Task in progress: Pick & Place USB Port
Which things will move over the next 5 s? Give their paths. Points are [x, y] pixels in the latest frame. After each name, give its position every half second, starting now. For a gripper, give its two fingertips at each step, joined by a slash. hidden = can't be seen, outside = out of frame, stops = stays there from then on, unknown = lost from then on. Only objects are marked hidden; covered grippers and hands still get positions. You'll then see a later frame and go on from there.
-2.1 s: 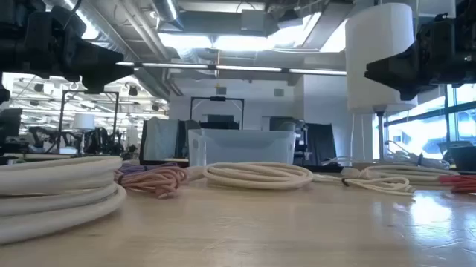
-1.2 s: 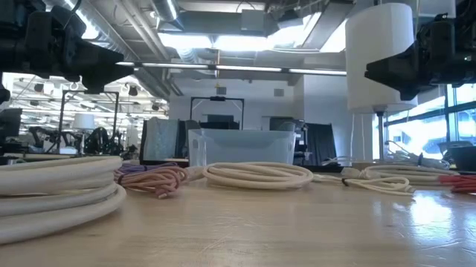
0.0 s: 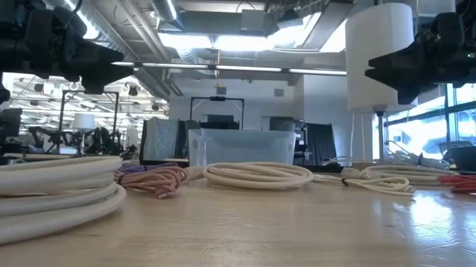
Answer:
robot's left gripper: [132, 72]/[123, 59] [130, 34]/[125, 18] [130, 39]/[127, 22] [135, 58]/[131, 39] [142, 83]/[140, 68] [145, 75]/[141, 62] stops
robot's right gripper: [368, 63]/[365, 72] [369, 63]/[365, 73] [373, 55]/[367, 65] [375, 51]/[368, 60] [371, 76]/[365, 84] [375, 58]/[366, 67] [363, 112]/[360, 118] [372, 138]/[374, 138] [364, 144]/[366, 143] stops

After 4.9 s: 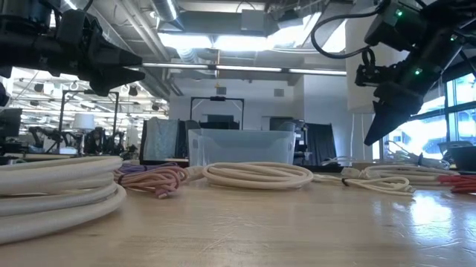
white coiled cable: [408, 175] [408, 175] [408, 175] [408, 175] [408, 175] [408, 175] [408, 175] [408, 175] [401, 175] [391, 175] [370, 125]
robot's right gripper: [365, 144]/[367, 143] [361, 142]/[363, 141] [361, 142]/[363, 141] [360, 141]/[362, 140] [377, 150]/[378, 150] [395, 162]/[397, 161] [395, 162]/[396, 163] [391, 166]/[393, 166] [388, 187]/[389, 185] [390, 184]/[391, 183] [378, 139]/[378, 139]

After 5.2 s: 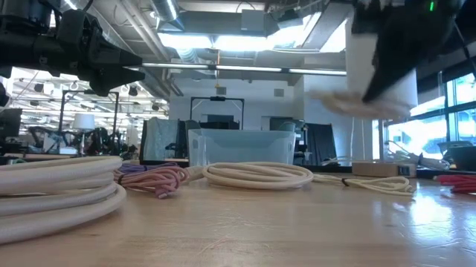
white coiled cable: [362, 105] [302, 62] [244, 54] [237, 78] [244, 111] [244, 125] [239, 131] [237, 145] [235, 150] [235, 150] hidden
dark teal bin: [242, 150] [242, 150] [242, 150] [242, 150] [242, 150] [242, 150] [242, 150] [242, 150] [239, 137] [240, 140] [242, 150]
robot's left gripper: [145, 76]/[142, 63] [145, 76]/[142, 63] [145, 76]/[141, 63] [145, 76]/[141, 63] [145, 77]/[142, 63] [144, 77]/[144, 65] [142, 65]/[146, 53] stops
robot's right gripper: [361, 95]/[360, 95] [281, 32]/[281, 32] [234, 48]/[235, 49] [231, 103]/[231, 103] [237, 118]/[238, 117] [239, 133]/[240, 132] [234, 139]/[235, 138] [234, 150]/[234, 150] [232, 160]/[233, 159] [230, 159]/[232, 158] [225, 130]/[228, 128]

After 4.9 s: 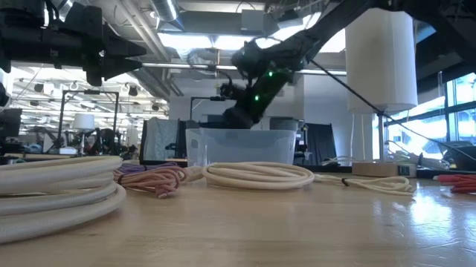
robot's left gripper: [142, 65]/[146, 53] [142, 71]/[146, 60] [142, 71]/[146, 58] [142, 72]/[146, 59] [142, 72]/[146, 59] [142, 72]/[146, 59] [142, 72]/[146, 59] [146, 61]/[139, 42] [130, 99]/[132, 96] [117, 123]/[122, 124] [92, 132]/[101, 134]
robot's right gripper: [225, 138]/[227, 136] [247, 98]/[246, 100] [264, 123]/[264, 123] [262, 129]/[262, 129] [271, 140]/[271, 140] [267, 149]/[267, 149] [268, 150]/[268, 150] [332, 118]/[332, 118] [369, 124]/[369, 123] [365, 125]/[365, 124] [364, 125]/[364, 124]

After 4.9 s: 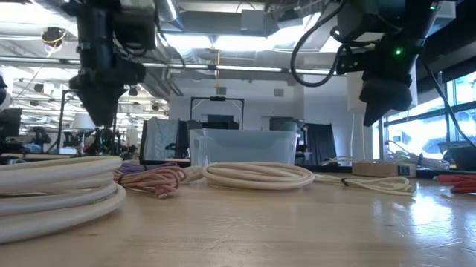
loose white cable bundle: hidden hidden hidden [90, 131] [173, 73] [216, 94] [237, 120] [241, 129] [243, 134] [242, 138] [241, 142]
robot's left gripper: [98, 127]/[106, 129] [90, 147]/[94, 155] [94, 170]/[96, 174] [64, 141]/[64, 141] [179, 59]/[179, 59] [221, 80]/[221, 80] [235, 125]/[235, 125] [240, 135]/[241, 135] [236, 144]/[236, 144] [239, 138]/[241, 142] [233, 44]/[235, 41]
robot's right gripper: [365, 125]/[365, 124] [361, 125]/[361, 124] [361, 125]/[361, 124] [362, 126]/[362, 125] [354, 125]/[354, 124] [355, 126]/[355, 125] [357, 129]/[357, 128] [363, 136]/[363, 135] [360, 136]/[360, 135] [360, 136]/[360, 135] [365, 137]/[365, 136]

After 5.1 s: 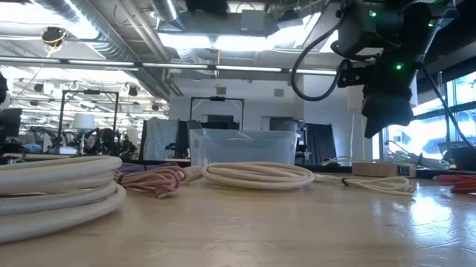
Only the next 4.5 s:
white coiled cable: [257, 176] [257, 176] [257, 176] [257, 176] [257, 176] [254, 174] [259, 136] [266, 89] [262, 83] [252, 110]
robot's left gripper: [225, 15]/[226, 8] [152, 6]/outside [136, 90]/[120, 75] [161, 100]/[151, 90] [183, 63]/[176, 51] [180, 39]/[171, 26] [179, 39]/[170, 26] [177, 38]/[166, 23] [178, 36]/[167, 21] [175, 41]/[163, 28]
robot's right gripper: [367, 137]/[367, 136] [371, 136]/[371, 135] [365, 141]/[365, 140] [328, 82]/[325, 85] [283, 106]/[270, 115] [253, 177]/[244, 169] [249, 184]/[248, 178] [270, 130]/[269, 130] [255, 101]/[255, 100] [234, 102]/[235, 102]

